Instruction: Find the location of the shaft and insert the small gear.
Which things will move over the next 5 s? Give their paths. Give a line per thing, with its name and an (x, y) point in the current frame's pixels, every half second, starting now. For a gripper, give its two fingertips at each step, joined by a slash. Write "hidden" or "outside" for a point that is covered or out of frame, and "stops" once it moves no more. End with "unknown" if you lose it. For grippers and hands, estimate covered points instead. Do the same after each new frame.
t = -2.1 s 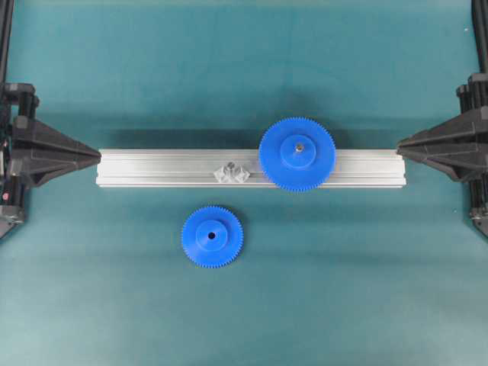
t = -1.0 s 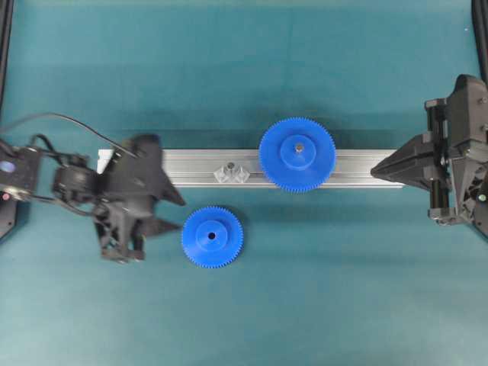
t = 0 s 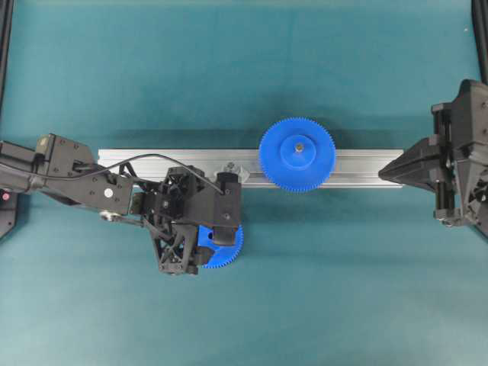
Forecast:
small blue gear: (212, 236) (212, 236) (212, 236) (214, 229) (224, 193) (234, 172) (237, 169) (233, 167) (233, 167) (226, 167) (203, 167)
robot's left gripper: (230, 211)/(226, 259) (231, 215)/(226, 263) (225, 218)/(221, 262) (221, 221)/(215, 256) (241, 169)/(236, 208) (251, 150)/(247, 188) (247, 150)/(243, 187) (237, 144)/(233, 181) (241, 144)/(237, 180) (230, 147)/(226, 183) (229, 145)/(225, 182)
robot's right gripper: (385, 169)/(385, 166) (390, 169)/(390, 166) (391, 168)/(391, 165) (392, 167)/(392, 164) (397, 167)/(397, 164) (403, 167)/(403, 164) (405, 166)/(405, 163) (406, 164)/(406, 161) stops

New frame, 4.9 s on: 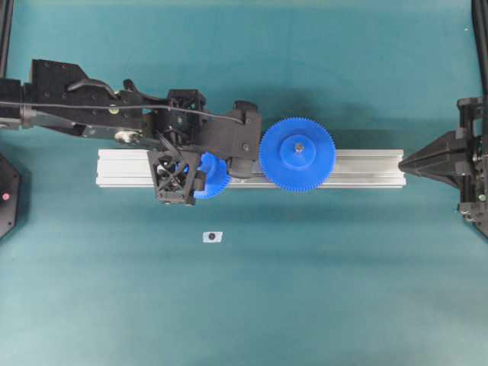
small blue gear: (201, 167) (210, 167) (227, 166) (223, 167) (227, 167) (230, 166) (231, 166) (231, 166) (231, 167) (231, 168) (232, 172)
robot's left gripper: (226, 146)/(221, 182) (242, 147)/(236, 183) (254, 143)/(248, 181) (249, 146)/(243, 183) (258, 146)/(252, 183) (254, 141)/(248, 178) (254, 136)/(246, 182) (262, 118)/(255, 168) (246, 155)/(246, 158) (249, 164)/(249, 166) (236, 156)/(236, 158)

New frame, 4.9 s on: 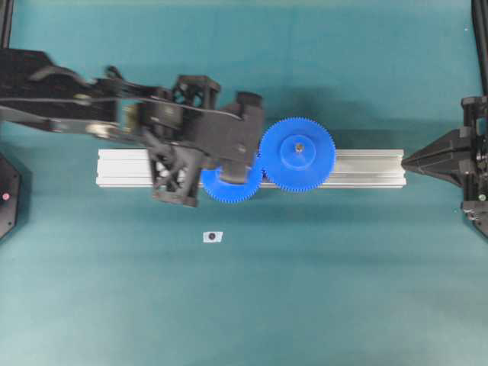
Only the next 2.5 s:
robot's left gripper: (242, 159)/(241, 161) (219, 158)/(218, 160) (217, 162)/(217, 164) (219, 160)/(219, 162) (219, 161)/(219, 163) (215, 161)/(215, 163)

